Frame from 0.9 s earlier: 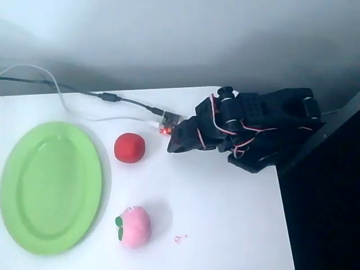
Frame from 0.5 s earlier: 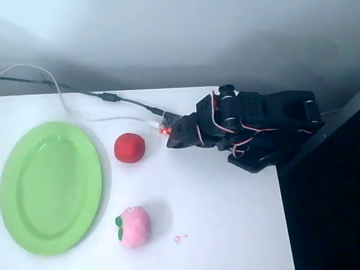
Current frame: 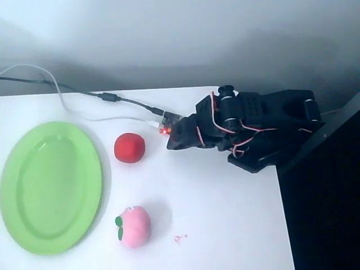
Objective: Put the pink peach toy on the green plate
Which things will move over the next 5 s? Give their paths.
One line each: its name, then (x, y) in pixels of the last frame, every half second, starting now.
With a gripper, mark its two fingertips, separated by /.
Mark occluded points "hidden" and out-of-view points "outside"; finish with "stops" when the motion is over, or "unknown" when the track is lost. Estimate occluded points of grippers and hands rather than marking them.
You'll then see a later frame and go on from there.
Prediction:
pink peach toy: (134, 227) (134, 227) (134, 227) (136, 226) (131, 213) (69, 167) (51, 185) (61, 188) stops
green plate: (51, 188) (51, 188) (51, 188) (51, 188) (51, 188) (51, 188) (51, 188) (58, 187) stops
gripper: (164, 150)/(164, 150) (124, 162)/(151, 165) (86, 254)/(128, 243) (98, 261)/(138, 246) (118, 249)/(125, 246) (25, 174)/(32, 174) (10, 194)/(22, 192) (8, 187)/(65, 180) (13, 157)/(35, 158) (127, 143)/(127, 143) (144, 150)/(144, 150)

